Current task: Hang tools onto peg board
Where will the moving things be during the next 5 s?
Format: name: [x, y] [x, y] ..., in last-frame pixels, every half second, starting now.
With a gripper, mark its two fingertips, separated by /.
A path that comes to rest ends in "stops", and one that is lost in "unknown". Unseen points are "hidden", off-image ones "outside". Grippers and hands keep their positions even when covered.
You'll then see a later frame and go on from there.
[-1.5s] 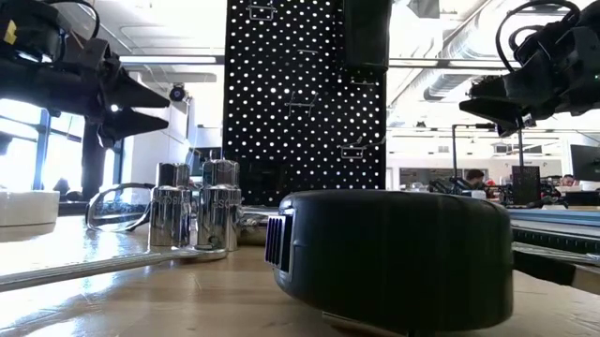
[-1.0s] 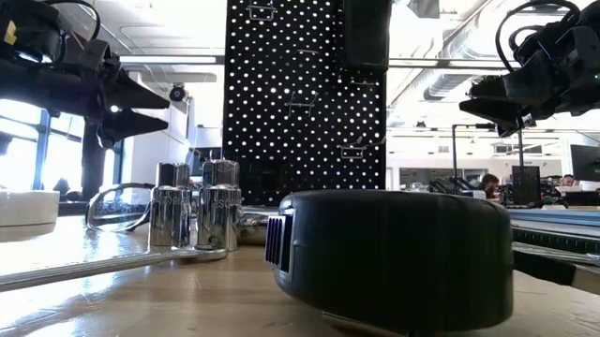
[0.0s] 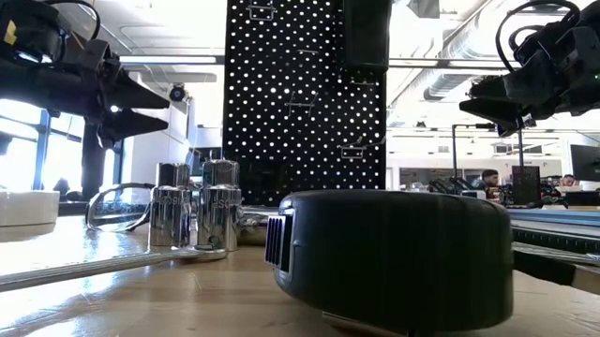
black pegboard: [306, 97] [306, 97] [306, 97] [306, 97] [309, 100] [317, 106] [321, 110] stops
left gripper: [169, 125]/[170, 104] [167, 41]/[165, 20] [197, 83]/[195, 65] [227, 125]/[226, 111] [251, 151]/[249, 140] [264, 154]/[262, 144] [270, 158]/[268, 149] [271, 162]/[269, 153] [272, 164]/[270, 155] [270, 150]/[268, 141] [243, 136]/[248, 130]

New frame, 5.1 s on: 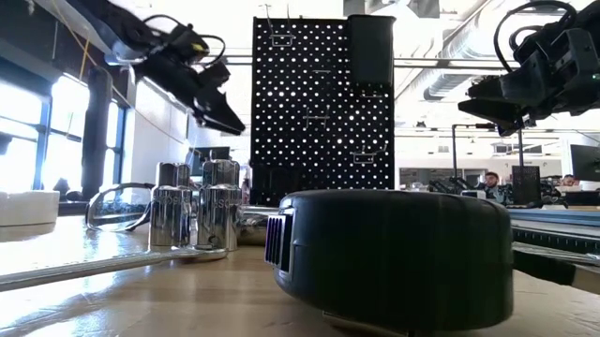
chrome socket: [171, 207] [171, 207] [171, 207] [181, 205] [191, 204] [219, 141] [255, 113] [280, 135] [288, 152] stops
left gripper: [239, 134]/[245, 128] [206, 125]/[211, 121] [158, 159]/[198, 165] [170, 177]/[201, 178] [186, 195]/[206, 187] [214, 139]/[224, 132] [254, 110]/[259, 105] [281, 133]/[286, 129] [291, 151]/[295, 147] stops
right gripper: [457, 106]/[467, 93] [459, 106]/[468, 93] [459, 106]/[468, 93] [459, 106]/[468, 93] [459, 106]/[468, 93] [459, 106]/[468, 93] [459, 111]/[468, 93] [459, 125]/[469, 107] [459, 131]/[470, 115] stops

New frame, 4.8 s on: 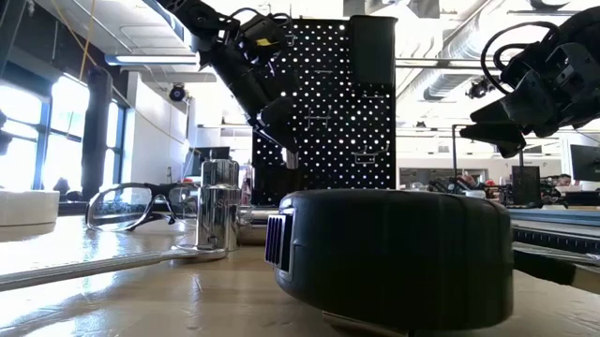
chrome socket: [290, 154] [291, 153] [291, 152] [293, 148] [292, 148] [290, 151] [290, 160] [285, 168] [293, 171] stops
left gripper: [293, 153]/[297, 148] [294, 152]/[298, 147] [295, 151]/[299, 146] [297, 147]/[301, 143] [296, 147]/[300, 142] [293, 149]/[297, 145] [292, 150]/[299, 146] [290, 151]/[301, 146] [292, 132]/[302, 128] [267, 121]/[278, 117] [214, 170]/[231, 166]

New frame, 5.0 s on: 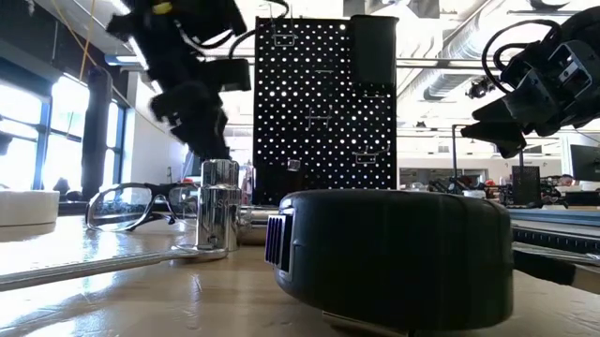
chrome socket: [218, 206] [221, 206] [223, 206] [225, 206] [249, 180] [265, 130] [273, 129] [280, 143] [283, 151] [286, 157] [291, 163]
chrome socket: [251, 226] [252, 225] [253, 225] [253, 225] [242, 219] [227, 216] [232, 217] [237, 218] stops
left gripper: [214, 170]/[231, 166] [216, 177]/[234, 171] [219, 183]/[237, 176] [221, 189]/[240, 182] [247, 157]/[257, 151] [263, 124]/[270, 118] [272, 122]/[277, 117] [279, 137]/[284, 133] [282, 147]/[288, 143] [285, 156]/[291, 152] [291, 162]/[298, 156]

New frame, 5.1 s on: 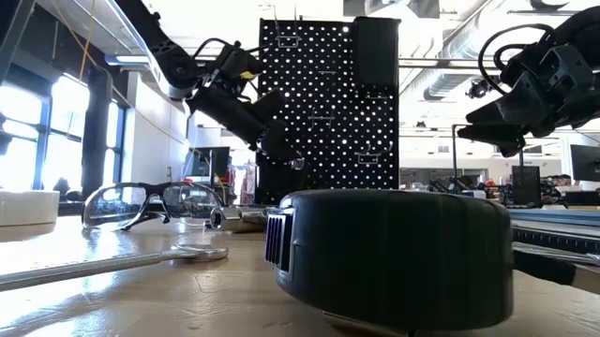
chrome socket: [239, 219] [239, 219] [239, 219] [239, 219] [239, 219] [239, 219] [239, 219] [239, 219] [223, 218] stops
chrome socket: [276, 220] [276, 220] [276, 220] [276, 220] [276, 220] [276, 220] [276, 220] [276, 220] [253, 220] [249, 220] [256, 220]
safety glasses: [151, 205] [151, 205] [151, 205] [151, 205] [151, 205] [151, 205] [151, 205] [151, 205] [148, 205] [143, 205] [138, 205]
left gripper: [292, 162]/[299, 156] [289, 164]/[302, 155] [290, 163]/[303, 155] [291, 151]/[304, 144] [274, 152]/[285, 147] [255, 140]/[262, 137] [230, 147]/[235, 141] [221, 176]/[226, 169] [212, 174]/[221, 168] [196, 201]/[212, 193] [186, 236]/[205, 225]
right gripper: [456, 133]/[466, 117] [456, 133]/[466, 117] [456, 133]/[466, 117] [459, 131]/[470, 115] [463, 139]/[475, 121] [452, 139]/[468, 119] [386, 119]/[405, 102] [317, 195]/[311, 187] [278, 204]/[266, 191] [265, 214]/[246, 202] [262, 223]/[234, 211]

